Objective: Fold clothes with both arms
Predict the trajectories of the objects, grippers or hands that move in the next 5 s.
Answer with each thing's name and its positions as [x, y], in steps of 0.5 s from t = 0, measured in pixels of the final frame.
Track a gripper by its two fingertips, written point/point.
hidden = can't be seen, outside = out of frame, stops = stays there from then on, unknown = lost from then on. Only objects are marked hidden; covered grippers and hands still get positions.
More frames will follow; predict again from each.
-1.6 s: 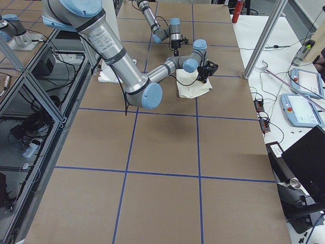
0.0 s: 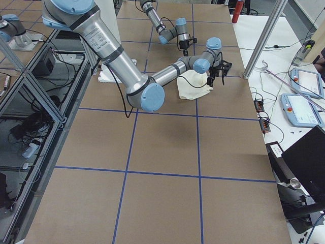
robot's left gripper: [188, 65]/[188, 65] [186, 64]/[186, 64] [190, 53]/[190, 53] [204, 26]/[204, 26] outside outside outside stops
robot's right gripper: [217, 77]/[211, 86] [217, 77]/[211, 86] [217, 83]/[212, 93] [223, 107]/[220, 119] [212, 135]/[212, 151] [199, 143]/[199, 159] [196, 129]/[196, 145] [197, 127]/[198, 142] [194, 132]/[195, 148] [192, 142]/[192, 159] [195, 143]/[195, 160]

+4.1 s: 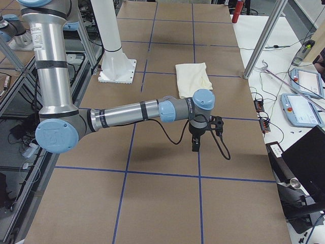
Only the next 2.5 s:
robot's right gripper: [194, 135]/[194, 150] [192, 144]/[192, 160] [196, 142]/[196, 159] [197, 139]/[197, 155] [196, 139]/[196, 155] [195, 138]/[195, 155]

